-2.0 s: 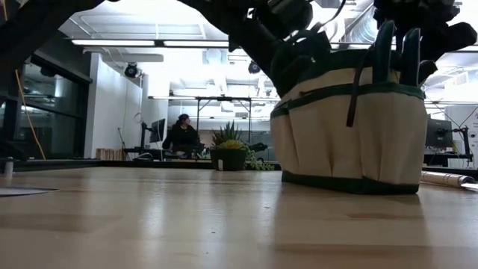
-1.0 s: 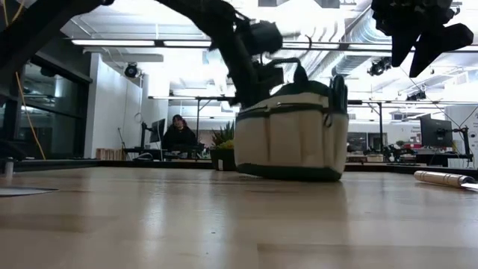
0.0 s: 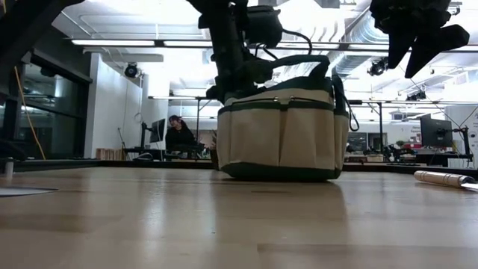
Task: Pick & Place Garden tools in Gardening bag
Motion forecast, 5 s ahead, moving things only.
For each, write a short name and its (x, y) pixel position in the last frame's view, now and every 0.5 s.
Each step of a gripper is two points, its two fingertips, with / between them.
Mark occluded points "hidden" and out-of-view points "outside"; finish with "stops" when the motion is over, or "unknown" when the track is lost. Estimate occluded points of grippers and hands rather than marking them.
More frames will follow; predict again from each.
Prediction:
robot's left gripper: (242, 127)/(242, 127) (242, 115)/(242, 115) (242, 111)/(242, 111) (237, 110)/(248, 105) (235, 85)/(247, 78) (243, 51)/(252, 44) (224, 46)/(226, 34) (189, 43)/(188, 29) (184, 46)/(180, 30) stops
robot's right gripper: (392, 70)/(407, 78) (391, 70)/(406, 78) (391, 70)/(406, 78) (392, 70)/(406, 78) (396, 68)/(411, 77) (425, 86)/(445, 93) (440, 122)/(471, 126) (432, 157)/(464, 158) (424, 178)/(454, 177) (427, 188)/(450, 186) (445, 191)/(459, 190)

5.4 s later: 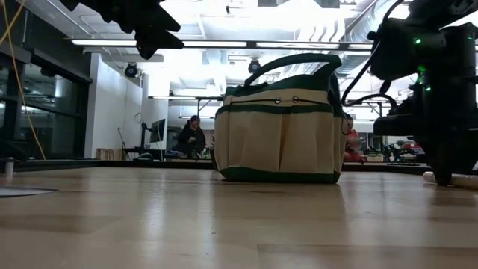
narrow trowel with wooden handle: (466, 182) (462, 147) (410, 104) (345, 58) (281, 12) (289, 36) (298, 60) (315, 42) (335, 13) (393, 14) (443, 21)
robot's right gripper: (459, 192)/(468, 192) (440, 154)/(448, 156) (367, 64)/(371, 70) (289, 3)/(293, 8) outside outside (285, 31)/(290, 34) outside/(292, 2) outside (332, 6)/(335, 10) (438, 19)/(443, 22)

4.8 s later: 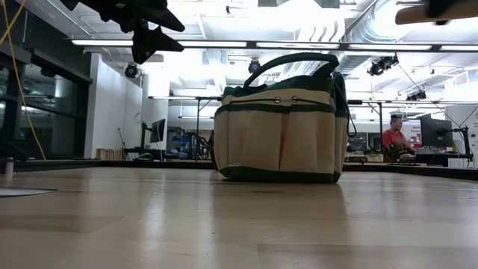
narrow trowel with wooden handle: (457, 10) (423, 36) (369, 41) (315, 46) (294, 51) (296, 54) (294, 63) (291, 64) (289, 64) stops
robot's right gripper: (433, 20)/(436, 24) (371, 22)/(376, 24) (308, 12)/(313, 15) (280, 18)/(285, 19) (279, 26)/(284, 27) (279, 30)/(284, 32) (279, 41)/(284, 42) (277, 37)/(282, 38) stops

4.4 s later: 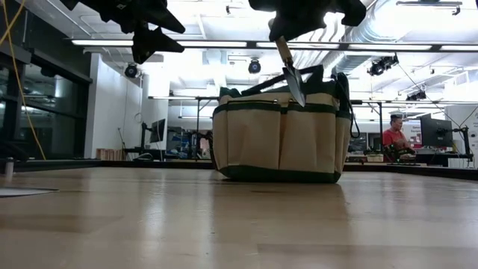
narrow trowel with wooden handle: (288, 64) (287, 65) (286, 66) (294, 74) (297, 85) (302, 84) (308, 79) (312, 78) (313, 95) (314, 102) (314, 102)
robot's left gripper: (183, 49)/(184, 31) (183, 49)/(184, 31) (183, 49)/(184, 31) (183, 49)/(184, 31) (183, 49)/(184, 31) (183, 49)/(184, 31) (183, 49)/(184, 31) (183, 49)/(184, 31) (183, 49)/(184, 32) (184, 49)/(184, 32) (163, 64)/(161, 46)
robot's right gripper: (276, 38)/(281, 39) (275, 39)/(280, 39) (275, 41)/(280, 41) (280, 49)/(285, 50) (279, 56)/(288, 56) (285, 55)/(292, 56) (294, 45)/(301, 47) (299, 47)/(306, 48) (293, 53)/(312, 59) (299, 32)/(319, 42) (322, 33)/(342, 41)

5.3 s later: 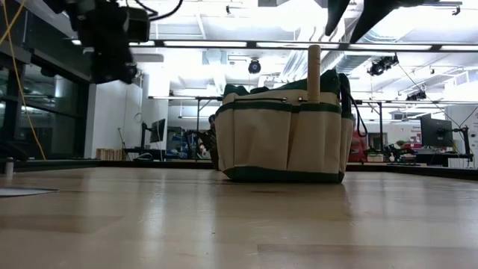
robot's left gripper: (132, 81)/(132, 62) (51, 95)/(52, 77) outside outside outside outside outside outside outside outside outside
robot's right gripper: (331, 37)/(352, 43) (346, 43)/(364, 44) (351, 39)/(362, 39) (361, 6)/(366, 16) (387, 15)/(383, 41) (391, 17)/(381, 49) (395, 24)/(382, 54) (396, 36)/(383, 66) (399, 34)/(383, 63) (383, 78)/(376, 86) (398, 62)/(386, 72)

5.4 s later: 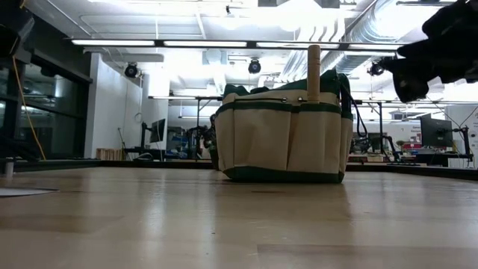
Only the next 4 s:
wide metal trowel: (13, 192) (13, 192) (13, 192) (13, 192) (11, 194) (5, 189) (43, 81) (276, 2) hidden
robot's right gripper: (398, 53)/(385, 64) (399, 55)/(385, 66) (399, 55)/(385, 66) (399, 55)/(385, 66) (399, 55)/(385, 66) (399, 55)/(385, 66) (398, 55)/(385, 66) (398, 56)/(385, 66) (404, 45)/(390, 60)

